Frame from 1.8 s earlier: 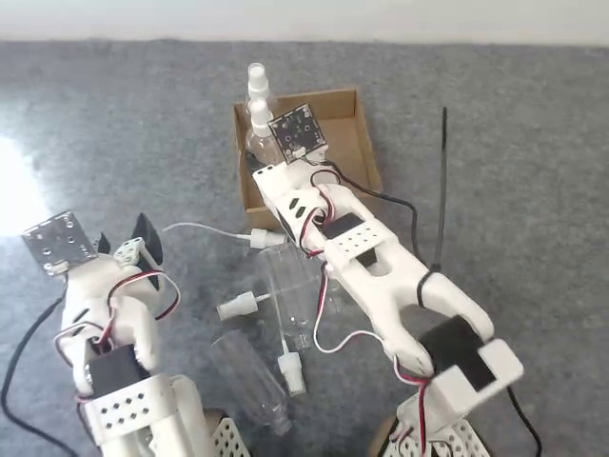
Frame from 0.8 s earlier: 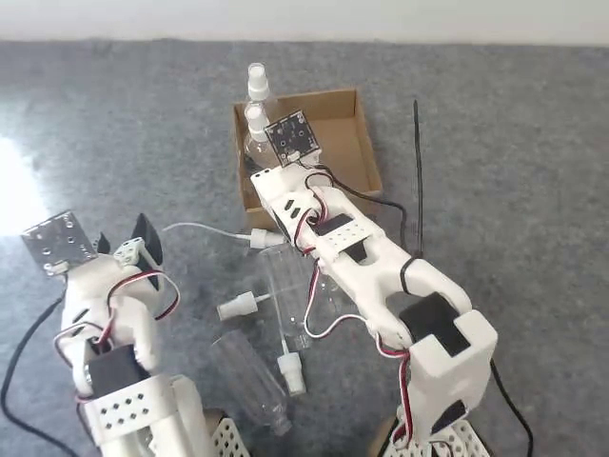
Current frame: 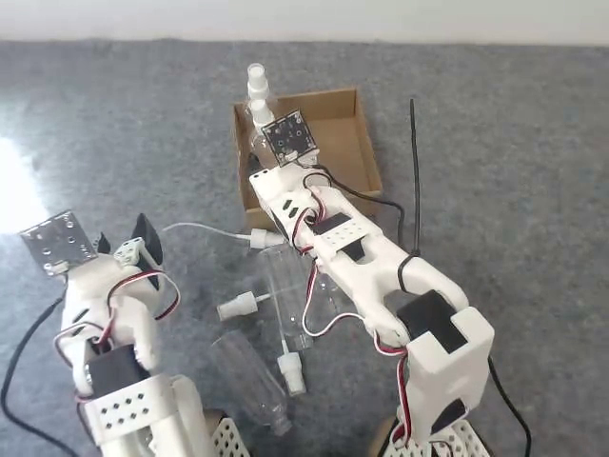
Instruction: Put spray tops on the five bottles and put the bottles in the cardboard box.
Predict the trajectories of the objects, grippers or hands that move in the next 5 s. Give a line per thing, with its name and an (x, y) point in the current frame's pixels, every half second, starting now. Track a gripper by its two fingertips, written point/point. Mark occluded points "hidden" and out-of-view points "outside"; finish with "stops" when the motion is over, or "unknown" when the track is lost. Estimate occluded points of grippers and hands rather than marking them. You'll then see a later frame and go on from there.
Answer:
clear plastic bottle: (321, 268) (321, 268) (321, 268) (321, 268) (321, 268) (321, 268) (323, 270) (326, 274) (333, 277) (361, 282) (387, 283)
left gripper: (102, 232)/(142, 213) (102, 232)/(142, 213) (102, 232)/(142, 213) (101, 233)/(141, 214) (97, 234)/(137, 215) (93, 236)/(132, 216) stops
right gripper: (250, 154)/(285, 146) (251, 156)/(288, 147) (253, 161)/(292, 151) (263, 181)/(302, 170) (272, 207)/(310, 195) (280, 234)/(318, 220) (287, 253)/(326, 237) (293, 267)/(332, 248) (303, 277)/(343, 256) (334, 274)/(375, 257) (362, 269)/(406, 260)

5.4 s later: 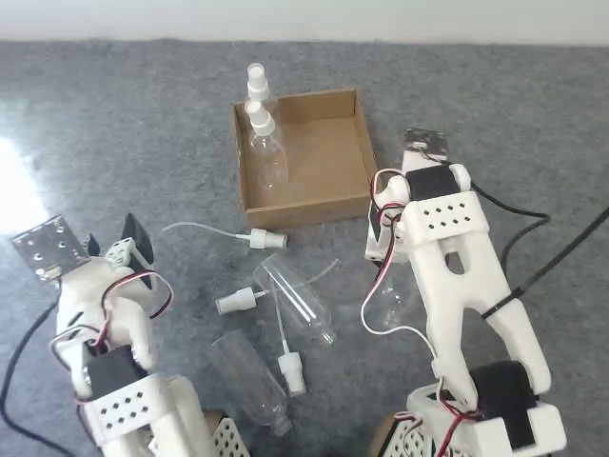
right gripper: (378, 265)/(423, 266) (383, 259)/(426, 273) (389, 255)/(428, 281) (392, 254)/(433, 282) (396, 262)/(443, 282) (398, 277)/(436, 275) (399, 294)/(425, 266) (400, 310)/(414, 257) (394, 316)/(396, 257) (388, 318)/(390, 266) (393, 316)/(401, 266)

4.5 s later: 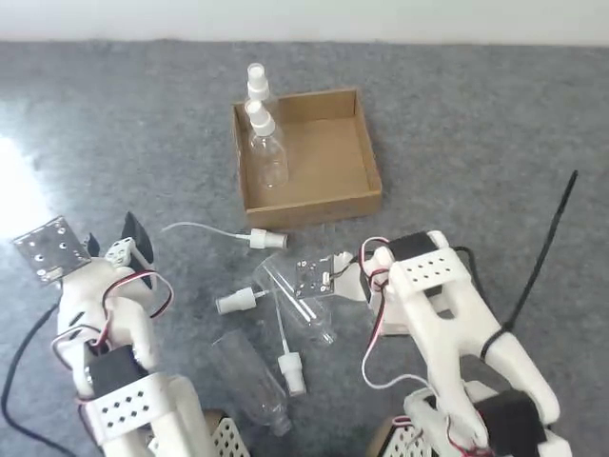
right gripper: (388, 318)/(390, 266) (393, 316)/(401, 266) (389, 310)/(417, 270) (386, 305)/(421, 270) (388, 318)/(408, 275) (394, 321)/(406, 277) (396, 322)/(407, 281) (396, 322)/(407, 283) (387, 309)/(410, 276) (377, 294)/(413, 268) (365, 280)/(404, 258)

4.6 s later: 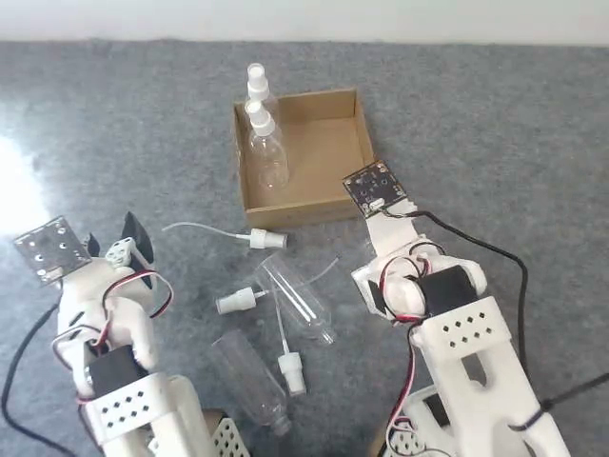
clear plastic bottle: (397, 284) (387, 278) (377, 271) (367, 265) (380, 253) (389, 268) (389, 276) (359, 261) (338, 252) (314, 227) (287, 187)
left gripper: (89, 232)/(128, 211) (89, 232)/(128, 211) (89, 232)/(128, 211) (89, 232)/(128, 211) (89, 232)/(128, 211) (89, 232)/(128, 211) (90, 232)/(129, 211) (98, 229)/(138, 209) (103, 230)/(150, 208) (122, 233)/(176, 214) (138, 236)/(203, 216)
right gripper: (375, 290)/(414, 267) (361, 276)/(401, 255) (348, 262)/(388, 243) (335, 247)/(376, 231) (350, 231)/(393, 223) (361, 248)/(404, 243) (362, 258)/(404, 253) (328, 242)/(370, 225) (303, 233)/(346, 208) (276, 209)/(321, 183) (252, 170)/(297, 152)

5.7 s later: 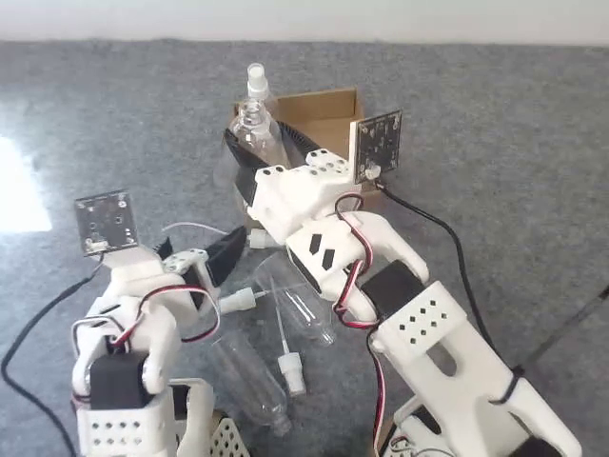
clear plastic bottle: (256, 156) (252, 169) (261, 177) (270, 186) (281, 200) (304, 236) (354, 239) (380, 236) (384, 233) stops
left gripper: (168, 238)/(244, 227) (192, 239)/(266, 241) (180, 238)/(255, 234) (168, 238)/(243, 227) (156, 237)/(229, 221) (139, 236)/(211, 215) (140, 245)/(208, 228) (154, 258)/(220, 245) (158, 261)/(215, 245) (155, 251)/(210, 238) (158, 235)/(211, 225)
right gripper: (226, 129)/(276, 121) (220, 150)/(270, 144) (229, 157)/(279, 149) (238, 164)/(287, 155) (250, 179)/(298, 167) (274, 224)/(321, 209) (326, 225)/(374, 217) (354, 217)/(402, 213) (359, 213)/(406, 211) stops

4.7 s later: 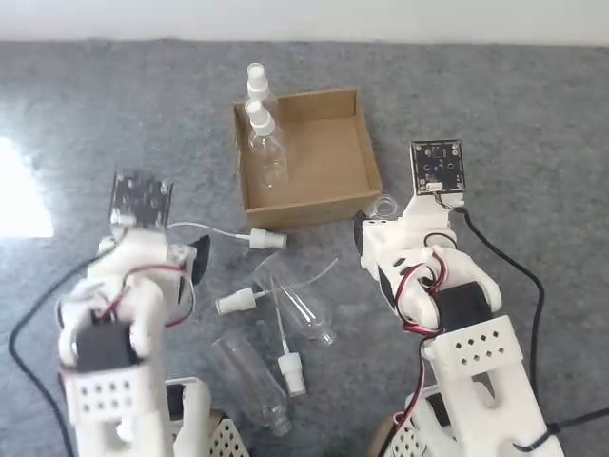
white spray top with tube: (245, 236) (245, 236) (245, 236) (245, 236) (245, 236) (245, 236) (245, 243) (249, 259) (249, 260) (247, 257) (246, 256)
left gripper: (154, 247)/(208, 234) (160, 227)/(213, 219) (166, 217)/(218, 214) (172, 225)/(222, 227) (167, 218)/(218, 219) (168, 212)/(219, 212) (171, 235)/(219, 240) (188, 272)/(225, 277) (206, 266)/(244, 274) (224, 251)/(265, 261) (231, 248)/(272, 261)

